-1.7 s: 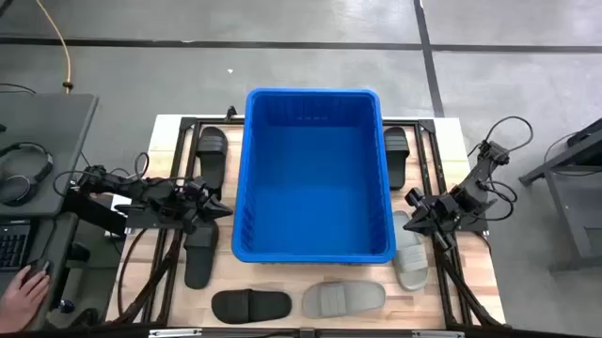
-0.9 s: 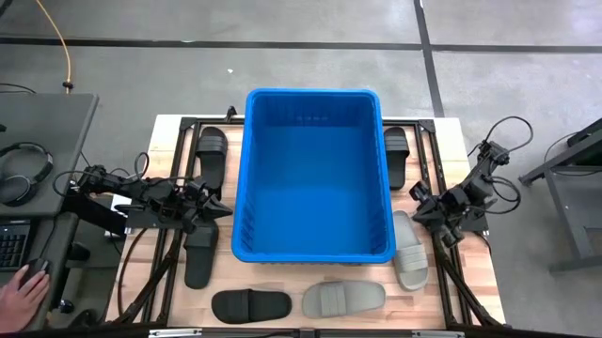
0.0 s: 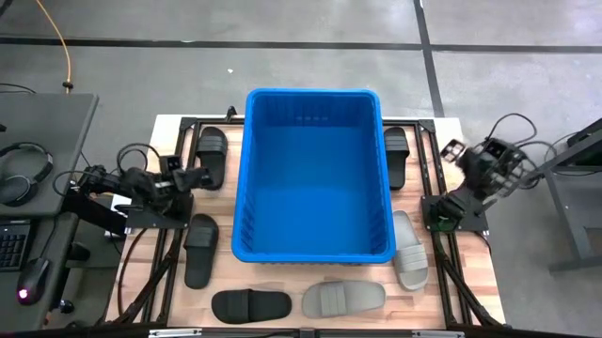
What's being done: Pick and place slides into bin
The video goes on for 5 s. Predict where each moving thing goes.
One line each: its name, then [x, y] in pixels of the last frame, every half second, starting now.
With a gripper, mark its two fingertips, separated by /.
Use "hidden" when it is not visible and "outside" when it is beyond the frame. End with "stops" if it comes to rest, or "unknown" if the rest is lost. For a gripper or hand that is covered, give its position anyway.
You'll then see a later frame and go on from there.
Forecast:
robot's left gripper: [200, 168]/[200, 168] [193, 152]/[193, 152] [184, 116]/[184, 116] [175, 107]/[175, 107] [176, 106]/[176, 106] [195, 113]/[195, 113] [208, 117]/[208, 117] stops
robot's right gripper: [470, 151]/[470, 151] [440, 117]/[440, 117] [447, 105]/[447, 105] [446, 107]/[446, 107] [453, 105]/[453, 105] [435, 124]/[438, 120] [445, 113]/[450, 108] [416, 148]/[417, 148] [406, 157]/[405, 160] [415, 145]/[413, 149] [407, 144]/[406, 149]

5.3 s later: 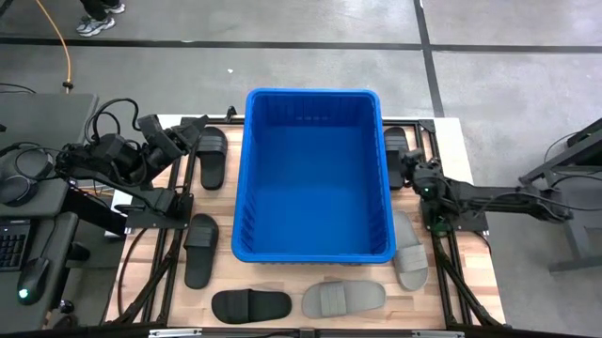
black slide sandal: [395, 158] [395, 158] [395, 158] [394, 157] [394, 155] [398, 140] [410, 121] [416, 106] [417, 90] [373, 93] [326, 95]
robot's left gripper: [209, 117]/[209, 117] [208, 116]/[208, 116] [209, 117]/[209, 117] [210, 118]/[210, 118] [211, 119]/[211, 119] [211, 119]/[211, 119] [211, 119]/[211, 119] [214, 121]/[214, 121] [225, 127]/[226, 128] [237, 135]/[240, 138] [241, 137]/[244, 140]
robot's right gripper: [398, 147]/[398, 155] [398, 150]/[399, 159] [401, 145]/[401, 154] [403, 142]/[403, 151] [400, 142]/[401, 144] [404, 125]/[404, 125] [418, 114]/[418, 114] [437, 95]/[437, 95] [424, 84]/[424, 84] [386, 87]/[386, 87] [337, 90]/[337, 90]

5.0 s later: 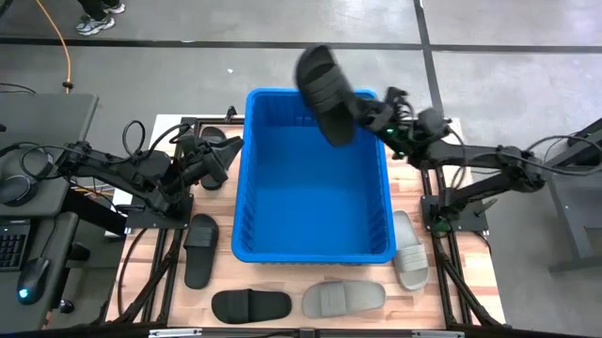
black slide sandal: [326, 95] [278, 101] [248, 103] [248, 101] [247, 103] [245, 102] [242, 105] [238, 109] [236, 113] [234, 119] [235, 140]
robot's left gripper: [241, 137]/[244, 140] [244, 140]/[245, 143] [244, 141]/[245, 144] [249, 144]/[251, 147] [252, 144]/[255, 147] [248, 138]/[251, 141] [245, 137]/[249, 140] [245, 142]/[249, 146] [245, 138]/[248, 143] [247, 143]/[248, 144] [233, 157]/[233, 158]
robot's right gripper: [337, 90]/[337, 90] [293, 89]/[293, 89] [261, 94]/[261, 94] [259, 94]/[259, 94] [258, 98]/[258, 98] [256, 105]/[256, 105] [254, 111]/[254, 111] [256, 113]/[256, 113] [250, 119]/[250, 119] [250, 121]/[250, 121] [259, 126]/[255, 127]

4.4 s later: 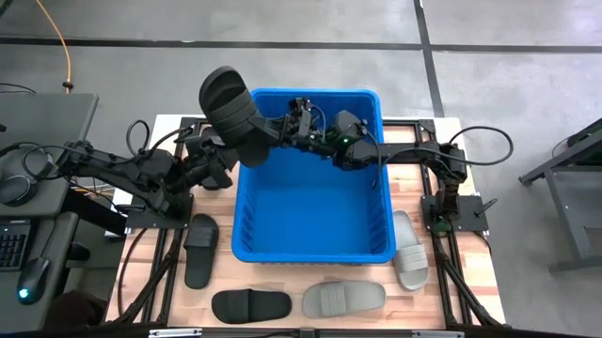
black slide sandal: [234, 115] [235, 136] [235, 156] [235, 176] [234, 191] [234, 195] [239, 200] [240, 199] [259, 150] [280, 114] [287, 114]
robot's left gripper: [248, 143]/[249, 144] [238, 155]/[238, 156] [228, 184]/[227, 184] [228, 198]/[228, 199] [223, 211]/[223, 211] [223, 214]/[222, 214] [227, 218]/[227, 218] [230, 216]/[229, 216] [221, 168]/[220, 168] [198, 132]/[195, 133] [197, 130]/[194, 132]
robot's right gripper: [250, 119]/[250, 119] [254, 128]/[252, 129] [266, 119]/[262, 121] [266, 135]/[264, 136] [274, 142]/[272, 143] [275, 158]/[274, 158] [270, 164]/[268, 164] [267, 170]/[267, 170] [292, 126]/[293, 126] [312, 106]/[312, 106] [313, 122]/[314, 122]

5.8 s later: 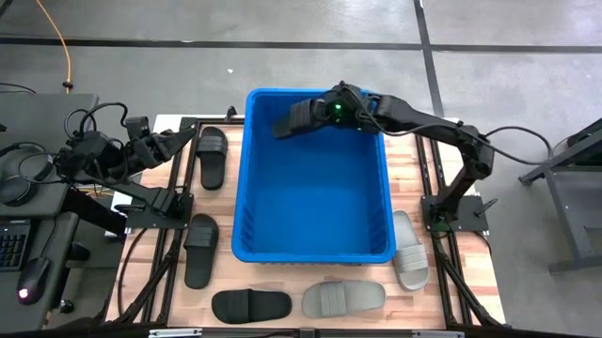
black slide sandal: [303, 118] [303, 124] [303, 130] [303, 135] [303, 141] [301, 145] stops
robot's right gripper: [323, 115]/[324, 115] [314, 129]/[314, 129] [318, 124]/[318, 124] [319, 135]/[319, 135] [327, 138]/[327, 138] [329, 145]/[330, 145] [325, 147]/[335, 148] [316, 139]/[328, 138] [290, 120]/[299, 114] [297, 134]/[297, 124] [338, 145]/[334, 135]

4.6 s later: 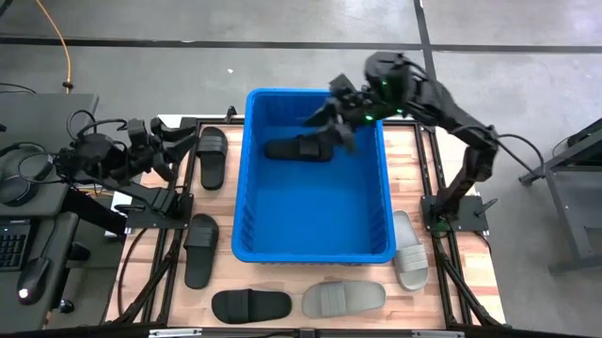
robot's left gripper: [199, 129]/[200, 137] [194, 122]/[200, 130] [188, 128]/[198, 135] [192, 146]/[199, 143] [205, 147]/[208, 142] [214, 148]/[215, 141] [218, 159]/[219, 151] [213, 157]/[214, 149] [216, 153]/[217, 145] [215, 152]/[218, 144] [220, 143]/[221, 142]
robot's right gripper: [304, 139]/[303, 127] [353, 145]/[347, 136] [392, 149]/[380, 141] [405, 154]/[390, 145] [412, 168]/[395, 159] [416, 170]/[397, 163] [416, 171]/[398, 163] [416, 170]/[397, 162] [414, 170]/[395, 162] [407, 168]/[390, 161] [396, 166]/[381, 160]

